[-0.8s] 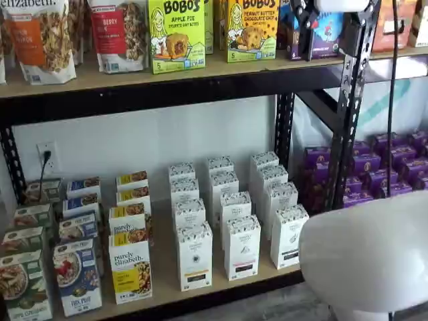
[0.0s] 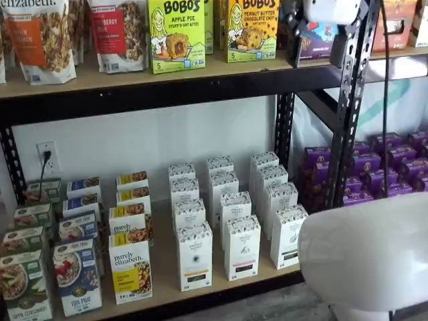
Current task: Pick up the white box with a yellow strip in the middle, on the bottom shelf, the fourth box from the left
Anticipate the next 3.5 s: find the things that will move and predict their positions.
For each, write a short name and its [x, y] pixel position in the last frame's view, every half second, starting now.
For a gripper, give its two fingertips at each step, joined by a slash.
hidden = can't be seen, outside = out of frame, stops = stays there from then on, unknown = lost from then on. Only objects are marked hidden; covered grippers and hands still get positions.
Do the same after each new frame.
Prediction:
gripper: [293, 60]/[334, 62] [276, 84]/[314, 85] [262, 117]/[297, 115] [240, 148]/[274, 145] [225, 177]/[257, 171] [210, 185]/[240, 180] [209, 196]/[237, 191] [205, 218]/[232, 213]

